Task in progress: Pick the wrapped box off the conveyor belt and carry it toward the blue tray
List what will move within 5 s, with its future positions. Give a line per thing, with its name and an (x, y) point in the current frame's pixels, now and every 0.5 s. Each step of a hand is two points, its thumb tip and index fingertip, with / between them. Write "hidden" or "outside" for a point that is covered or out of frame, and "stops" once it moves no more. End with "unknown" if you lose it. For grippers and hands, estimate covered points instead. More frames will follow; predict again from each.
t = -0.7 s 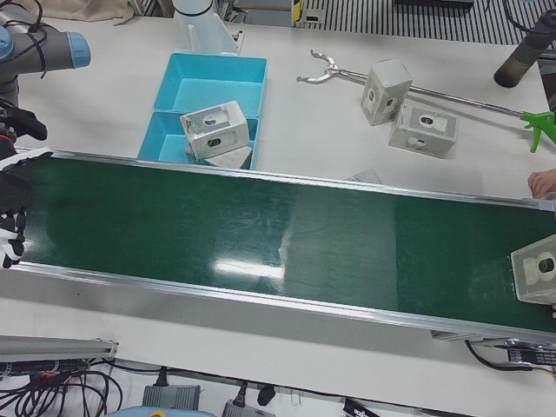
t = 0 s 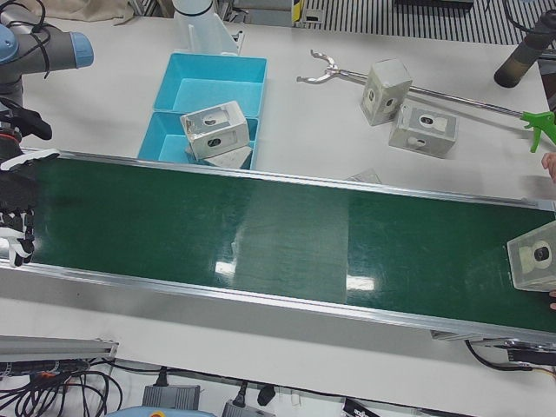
wrapped white box: (553, 255) (527, 251) (502, 247) (470, 242) (428, 237) (387, 232) (348, 227) (309, 222) (269, 218) (230, 214) (195, 209)
wrapped white box: (423, 131) (431, 134) (440, 137) (458, 142) (493, 148) (492, 149) (468, 144) (445, 141) (428, 142) (423, 145) (467, 155)
five-fingered robot hand: (59, 154)/(29, 255) (60, 153)/(30, 255) (61, 152)/(31, 254) (62, 152)/(32, 253) (63, 151)/(35, 252) (64, 151)/(36, 251) (65, 151)/(37, 251) (65, 152)/(38, 251) (67, 155)/(39, 249) (68, 157)/(42, 248) (67, 152)/(48, 243)
human hand on the left: (554, 182)/(545, 167) (519, 170)/(510, 149) (483, 158)/(476, 131) (469, 157)/(462, 132) (489, 174)/(478, 159) (495, 171)/(480, 169) (491, 154)/(472, 166) (483, 143)/(463, 161) (461, 152)/(443, 145) (450, 155)/(437, 137) (486, 137)/(491, 160)

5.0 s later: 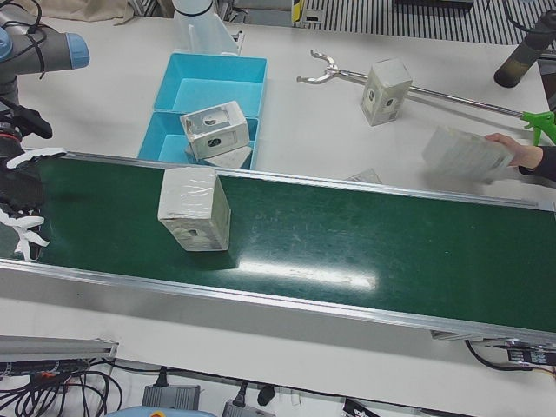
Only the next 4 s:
wrapped white box: (195, 209) (159, 205) (125, 201) (101, 198) (76, 194) (88, 165) (108, 130) (129, 94) (111, 85)
wrapped white box: (467, 155) (481, 157) (491, 160) (484, 169) (477, 178) (487, 183) (501, 187) (515, 190) (528, 189)
five-fingered robot hand: (67, 152)/(48, 243) (70, 154)/(49, 247) (74, 158)/(53, 247) (78, 164)/(65, 235) (83, 170)/(77, 223) (96, 147)/(96, 193) (113, 117)/(115, 158) (129, 87)/(135, 123) (105, 71)/(115, 112)
human hand on the left: (486, 137)/(491, 160) (501, 146)/(504, 147) (512, 154)/(511, 139) (507, 161)/(493, 145) (501, 168)/(474, 151) (496, 172)/(473, 159) (490, 175)/(476, 167) (485, 178)/(479, 175) (478, 179)/(477, 182)

